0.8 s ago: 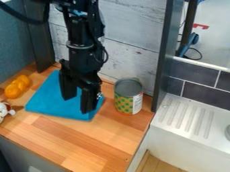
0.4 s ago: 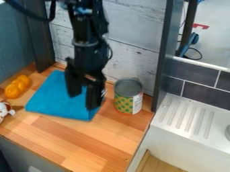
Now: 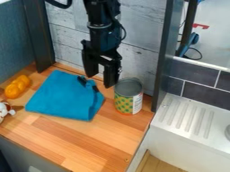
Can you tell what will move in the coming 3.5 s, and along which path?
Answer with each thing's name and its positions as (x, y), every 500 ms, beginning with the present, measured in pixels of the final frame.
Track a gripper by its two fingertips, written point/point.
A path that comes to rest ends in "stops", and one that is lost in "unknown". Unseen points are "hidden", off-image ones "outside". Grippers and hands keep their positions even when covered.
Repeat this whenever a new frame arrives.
yellow and green tin can: (128, 97) (128, 97) (128, 97) (127, 98) (127, 99) (123, 113) (106, 133) (98, 143)
black robot gripper: (92, 75)/(110, 87) (100, 76)/(117, 85) (105, 79)/(121, 87) (104, 84)/(121, 92) (104, 90)/(120, 98) (97, 104)/(116, 112) (73, 126)/(96, 136) (56, 135)/(79, 147)

